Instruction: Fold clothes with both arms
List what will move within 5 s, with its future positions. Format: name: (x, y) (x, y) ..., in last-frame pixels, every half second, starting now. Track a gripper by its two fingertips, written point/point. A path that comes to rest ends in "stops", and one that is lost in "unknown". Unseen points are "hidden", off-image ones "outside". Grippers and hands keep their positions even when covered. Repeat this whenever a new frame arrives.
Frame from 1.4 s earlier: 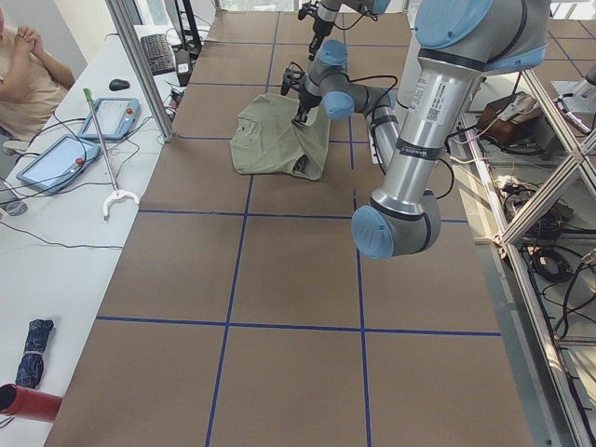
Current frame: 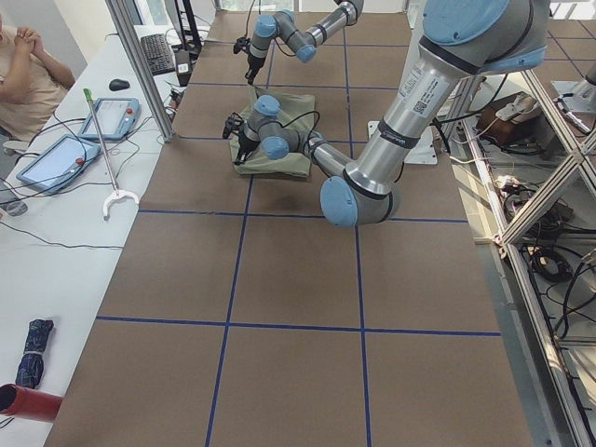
olive green shirt: (274, 133) (274, 134) (274, 135) (274, 135) (274, 135) (274, 135) (267, 144) (259, 155) (251, 160) (244, 165) (240, 167)
robot's left gripper: (237, 165)/(237, 165) (237, 164)/(239, 158) (263, 167)/(271, 150) (294, 178)/(298, 161) (304, 180)/(305, 168) (306, 173)/(306, 172) (289, 179)/(289, 179) (228, 200)/(228, 199) (185, 197)/(185, 196) (190, 193)/(197, 184) (199, 192)/(212, 176)
robot's right gripper: (250, 85)/(251, 85) (250, 86)/(252, 83) (252, 86)/(258, 76) (252, 86)/(259, 75) (252, 86)/(259, 75) (252, 86)/(259, 75) (253, 87)/(260, 76) (253, 88)/(260, 77) (255, 90)/(262, 80) (255, 103)/(264, 94) (251, 122)/(260, 114)

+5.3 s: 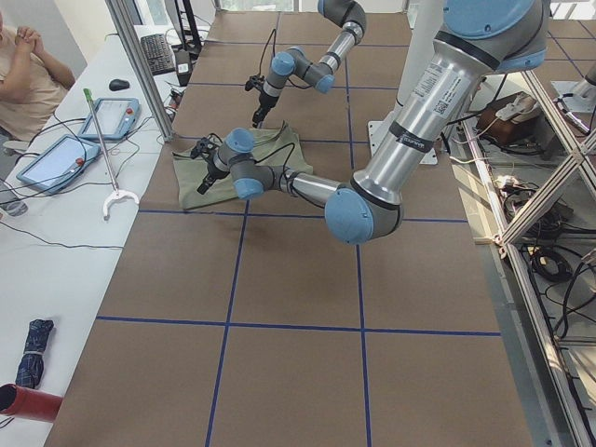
olive green shirt: (240, 167) (240, 167) (240, 166) (241, 166) (247, 163) (263, 152) (276, 143) stops
robot's right gripper: (256, 129)/(261, 123) (261, 134)/(265, 128) (262, 134)/(265, 130) (263, 132)/(263, 132) (282, 122)/(282, 122) (309, 112)/(309, 112) (309, 112)/(311, 105) (312, 124)/(311, 111) (319, 128)/(315, 117) (324, 121)/(319, 112) (327, 122)/(323, 115)

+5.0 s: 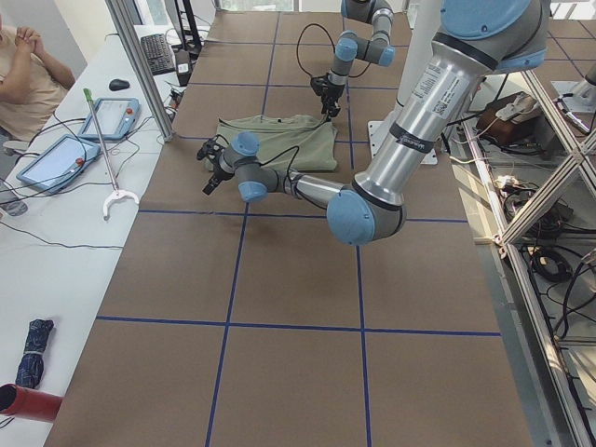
robot's left gripper: (206, 192)/(219, 176) (207, 192)/(219, 176) (207, 192)/(220, 176) (209, 193)/(222, 178) (209, 194)/(222, 178) (212, 191)/(224, 175) (240, 179)/(249, 160) (303, 167)/(306, 145) (333, 166)/(329, 147) stops
robot's right gripper: (328, 122)/(323, 115) (328, 122)/(325, 117) (324, 118)/(324, 118) (324, 112)/(324, 112) (334, 110)/(334, 110) (338, 114)/(338, 109) (330, 108)/(330, 101) (321, 93)/(325, 91) (316, 89)/(322, 88) stops

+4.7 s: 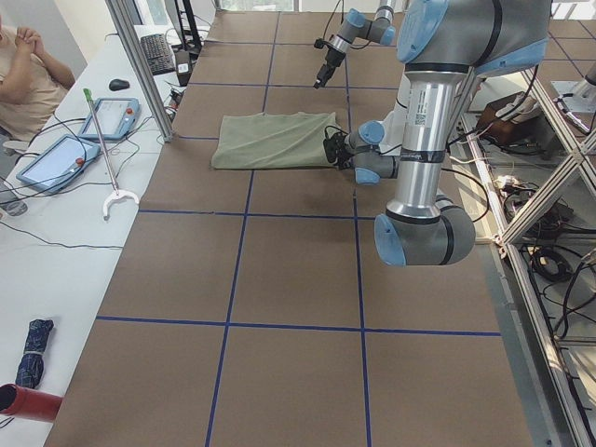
robot's left gripper: (334, 165)/(330, 149) (336, 168)/(332, 153) (336, 167)/(332, 154) (334, 163)/(333, 160) (334, 158)/(334, 158) (334, 156)/(334, 155) (334, 156)/(334, 155) (334, 156)/(334, 155) (334, 156)/(334, 155) (334, 156)/(333, 155) (338, 139)/(337, 138)
robot's right gripper: (315, 89)/(321, 88) (315, 90)/(321, 88) (315, 90)/(320, 88) (315, 91)/(320, 89) (311, 102)/(320, 99) (316, 115)/(326, 111) (325, 122)/(334, 117) (326, 124)/(335, 119) (325, 126)/(334, 121) (328, 126)/(329, 125) (329, 112)/(330, 112)

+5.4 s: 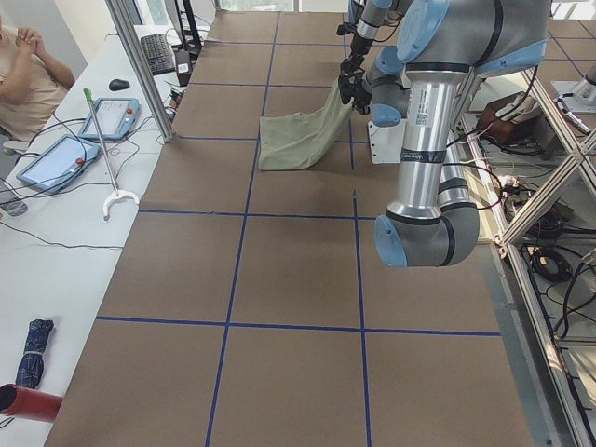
olive green shirt: (304, 134) (302, 139) (300, 143) (298, 144) stops
robot's left gripper: (353, 107)/(353, 106) (339, 116)/(339, 116) (303, 133)/(303, 132) (284, 144)/(284, 143) (278, 150)/(278, 149) (274, 153)/(276, 143) (270, 156)/(275, 138) (270, 156)/(276, 138) (270, 157)/(276, 138) (271, 157)/(276, 139) (281, 160)/(286, 142)
robot's right gripper: (344, 83)/(345, 83) (332, 90)/(333, 90) (306, 102)/(307, 102) (291, 110)/(292, 109) (278, 118)/(279, 117) (273, 116)/(280, 109) (292, 126)/(297, 115) (298, 135)/(302, 121) (275, 130)/(281, 116) (249, 111)/(255, 97) (246, 111)/(252, 98)

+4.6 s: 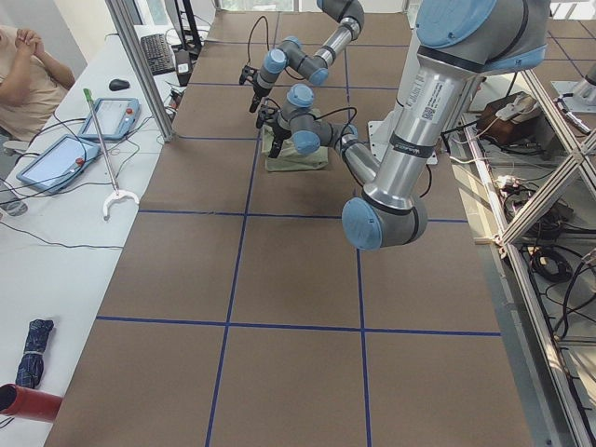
robot's left gripper: (271, 157)/(276, 139) (284, 160)/(290, 143) (284, 168)/(289, 152) (257, 176)/(261, 160) (234, 180)/(239, 165) (243, 165)/(252, 150) (232, 183)/(248, 168) (236, 253)/(255, 230) (263, 292)/(274, 262) (276, 302)/(285, 271) (287, 305)/(297, 273)
robot's right gripper: (247, 110)/(253, 96) (246, 111)/(252, 98) (246, 110)/(251, 98) (246, 109)/(251, 97) (246, 108)/(251, 96) (248, 86)/(250, 75) (257, 41)/(256, 31) (292, 19)/(292, 12) (304, 10)/(304, 2) (310, 6)/outside (310, 6)/outside

